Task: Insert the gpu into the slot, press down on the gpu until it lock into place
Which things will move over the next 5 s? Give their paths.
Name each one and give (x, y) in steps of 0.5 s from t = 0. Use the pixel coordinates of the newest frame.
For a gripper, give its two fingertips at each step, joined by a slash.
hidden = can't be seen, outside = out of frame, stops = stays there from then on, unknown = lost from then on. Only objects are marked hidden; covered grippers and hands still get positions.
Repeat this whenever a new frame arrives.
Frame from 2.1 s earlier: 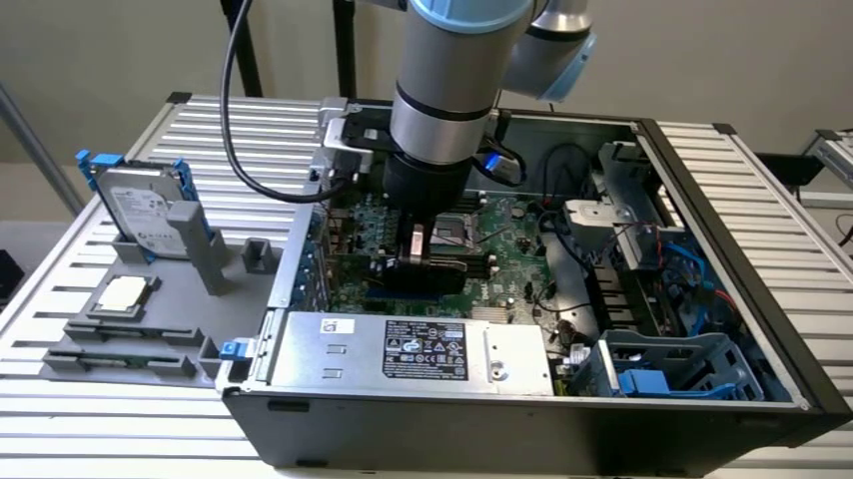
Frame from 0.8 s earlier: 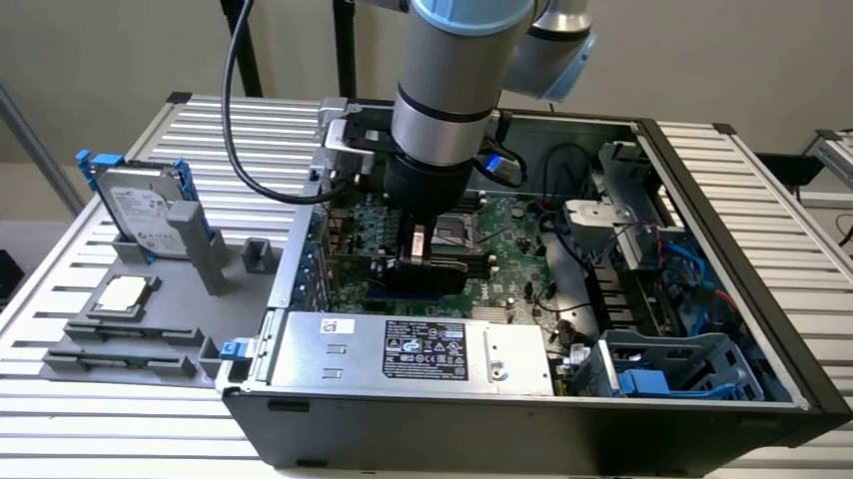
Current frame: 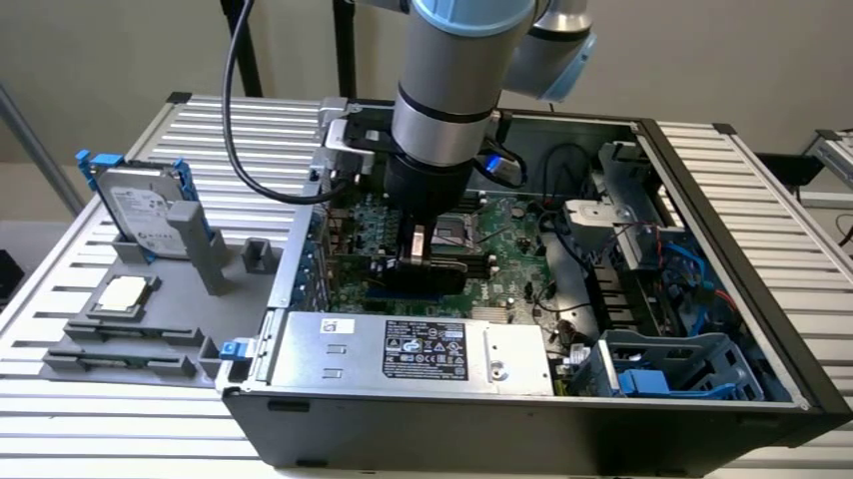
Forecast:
gripper: (404, 261)/(404, 272) (404, 261)/(404, 272) (404, 263)/(403, 274) (404, 264)/(403, 276) (404, 266)/(404, 277) (404, 263)/(403, 276) (404, 248)/(403, 270) (404, 236)/(403, 258) (396, 238)/(396, 249) (384, 245)/(384, 245) (376, 246)/(376, 246)

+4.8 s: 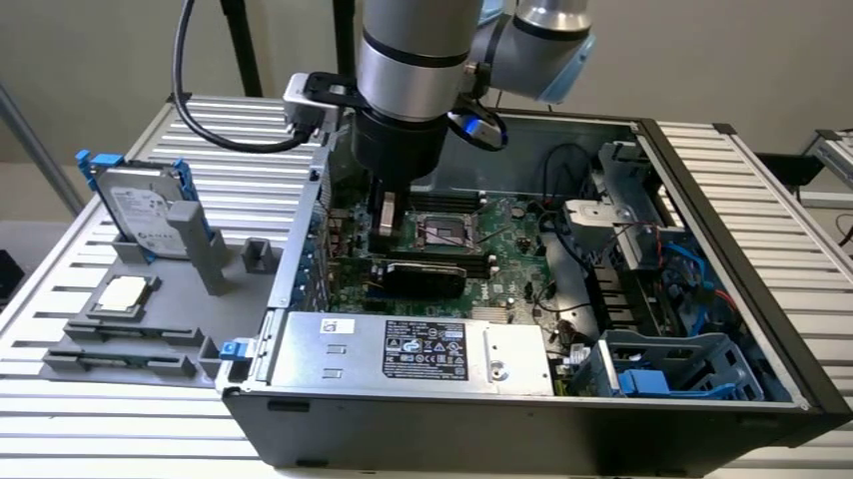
gripper: (380, 245)/(380, 246) (369, 247)/(369, 247) (351, 245)/(351, 246) (338, 243)/(338, 243) stops

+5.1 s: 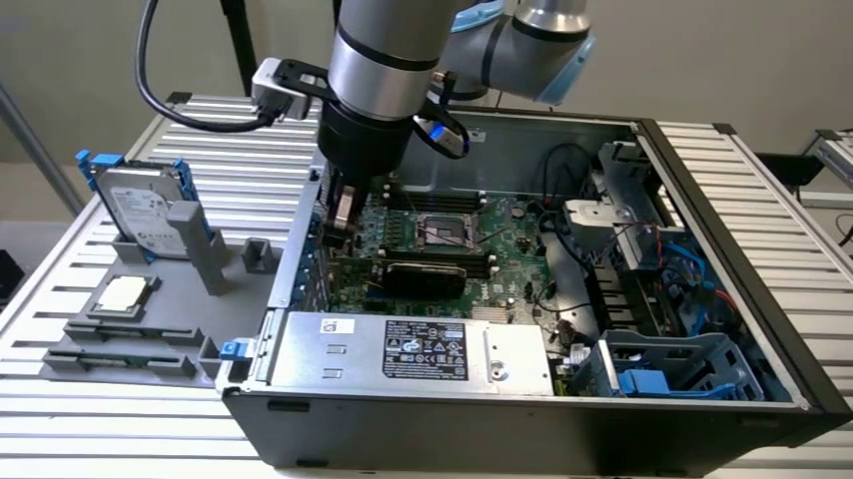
gripper: (335, 239)/(335, 240) (334, 239)/(334, 239) (333, 238)/(332, 239) (332, 239)/(332, 239) (331, 238)/(330, 239) (331, 239)/(330, 240) (331, 239)/(331, 239) (336, 233)/(336, 233) (350, 234)/(350, 234) (369, 236)/(369, 236) (386, 237)/(386, 237)

